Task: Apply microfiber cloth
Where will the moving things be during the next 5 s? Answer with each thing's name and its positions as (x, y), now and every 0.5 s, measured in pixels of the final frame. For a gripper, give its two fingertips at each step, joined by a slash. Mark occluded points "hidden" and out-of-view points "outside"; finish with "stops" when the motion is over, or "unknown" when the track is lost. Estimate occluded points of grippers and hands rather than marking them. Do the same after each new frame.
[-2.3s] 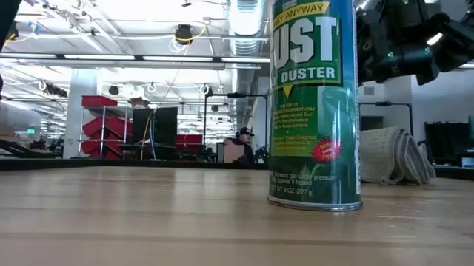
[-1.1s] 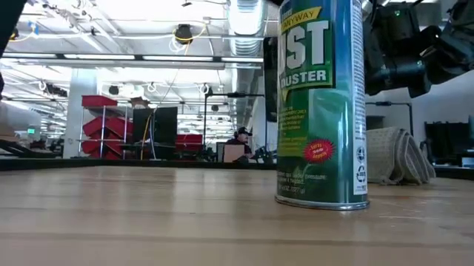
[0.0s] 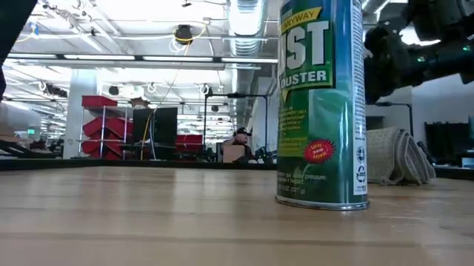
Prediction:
green and blue air duster can: (321, 80) (326, 80) (331, 80) (329, 80) (328, 80) (316, 80) (306, 80) (301, 79) (306, 80) (305, 81) (297, 86)
right gripper: (320, 83)/(315, 80) (328, 83)/(324, 80) (335, 82)/(331, 79) (339, 81)/(335, 78) (341, 80)/(338, 77) (342, 79)/(339, 76) (343, 78)/(340, 75) (342, 75)/(339, 72) stops

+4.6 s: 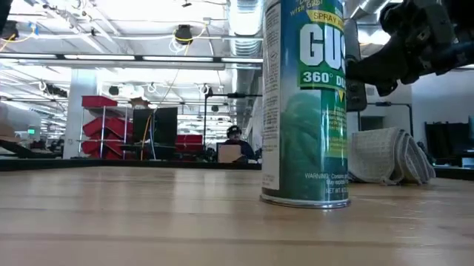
green and blue air duster can: (304, 81) (296, 87) (296, 93) (304, 96) stops
black smartphone: (340, 66) (340, 67) (341, 69) (340, 72) (349, 74) (360, 74) stops
left gripper: outside outside (279, 20)/(296, 11) (281, 25)/(295, 12) outside (287, 3)/(308, 0) (287, 3)/(313, 3) (287, 3)/(318, 8) (288, 2)/(318, 5) stops
right gripper: (341, 73)/(338, 70) (341, 74)/(338, 71) (341, 76)/(338, 73) (341, 79)/(337, 76) (352, 81)/(347, 78) (363, 80)/(358, 78) stops

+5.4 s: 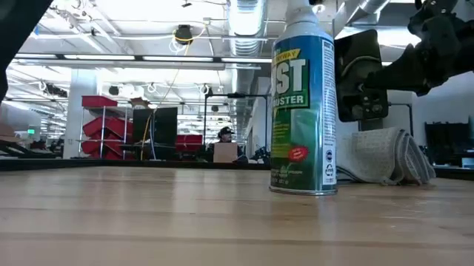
black smartphone: (361, 76) (352, 82) (338, 73) (332, 73) stops
left gripper: (292, 4)/(314, 3) (292, 7)/(310, 3) (293, 9)/(308, 4) (293, 9)/(307, 4) (293, 8)/(307, 3) (293, 7)/(307, 3) (293, 13)/(306, 7) (293, 16)/(305, 9) (293, 19)/(305, 12) (293, 22)/(305, 15) (294, 27)/(306, 20)
right gripper: (364, 83)/(361, 80) (355, 88)/(351, 85) (340, 79)/(335, 77) (333, 79)/(328, 77) stops

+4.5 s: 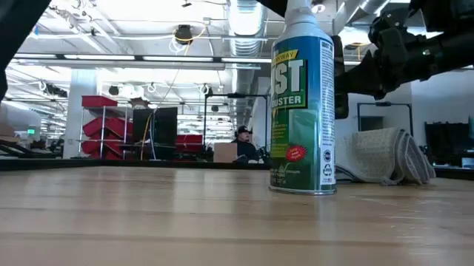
black smartphone: (333, 78) (334, 76) (338, 74) (358, 81) (365, 83) (364, 89) (363, 92) (363, 92) (363, 92) (363, 92) (352, 84)
gray microfiber cloth: (379, 157) (379, 157) (379, 157) (379, 157) (379, 157) (379, 157) (381, 158) (383, 159) (390, 160) (371, 158) (369, 104)
left gripper: (293, 22)/(305, 15) (294, 27)/(306, 20) (293, 42)/(306, 35) (286, 82)/(304, 75) (291, 108)/(310, 102) (311, 120)/(327, 113) (326, 160)/(339, 153) (325, 154)/(340, 146) (323, 166)/(333, 162) (317, 157)/(324, 154) (345, 80)/(351, 76)
right gripper: (333, 83)/(328, 81) (335, 81)/(330, 79) (340, 81)/(335, 78) (362, 86)/(358, 83) (370, 88)/(366, 85) (368, 94)/(364, 91) (368, 96)/(364, 93) (368, 96)/(364, 93) (368, 97)/(364, 94) (368, 97)/(364, 94) (357, 89)/(353, 86)

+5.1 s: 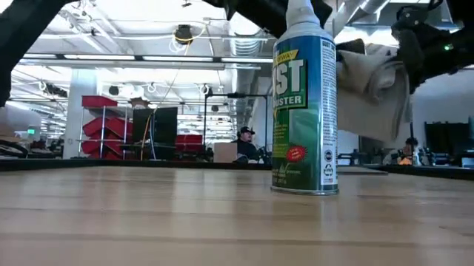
black smartphone: (350, 83) (343, 80) (339, 77) (339, 75) (339, 73) (341, 83) (341, 88) (339, 74) (339, 68) stops
gray microfiber cloth: (368, 93) (361, 92) (358, 90) (350, 75) (336, 53) (351, 66) (347, 62) (328, 60) (332, 68) (341, 74) (339, 63)
left gripper: (351, 64)/(357, 61) (353, 65)/(359, 61) (353, 62)/(359, 59) (345, 53)/(351, 49) (332, 40)/(337, 36) (353, 59)/(359, 56) (347, 51)/(353, 47) (327, 47)/(333, 44) (329, 52)/(335, 48) (335, 56)/(341, 52) (333, 47)/(339, 43)
right gripper: (355, 88)/(350, 85) (346, 85)/(342, 82) (342, 82)/(338, 80) (341, 81)/(337, 78) (341, 80)/(337, 77) (344, 88)/(339, 85) (343, 93)/(339, 90) (342, 78)/(337, 76) (341, 72)/(336, 70) stops

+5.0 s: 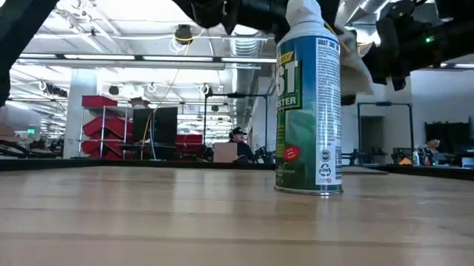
black smartphone: (339, 68) (341, 72) (353, 82) (364, 91) (371, 99) (373, 105) (375, 110) (378, 123) (381, 145) (380, 158) (379, 162)
gray microfiber cloth: (339, 63) (325, 76) (255, 90) (185, 105) (142, 119) (140, 133) (138, 147) (136, 156) stops
left gripper: (333, 47)/(339, 43) (323, 59)/(329, 55) (255, 69)/(260, 65) (187, 80)/(190, 74) (146, 83)/(147, 75) (145, 76)/(144, 66) (144, 69)/(141, 57) (144, 65)/(139, 51) (144, 64)/(139, 51) (143, 63)/(137, 49) (143, 61)/(135, 47)
right gripper: (342, 72)/(337, 70) (344, 77)/(339, 75) (356, 87)/(351, 84) (368, 96)/(364, 93) (375, 104)/(372, 101) (377, 108)/(374, 105) (379, 113)/(376, 109) (380, 123)/(380, 122) (378, 142)/(381, 147) (375, 154)/(379, 162) (373, 154)/(380, 165)

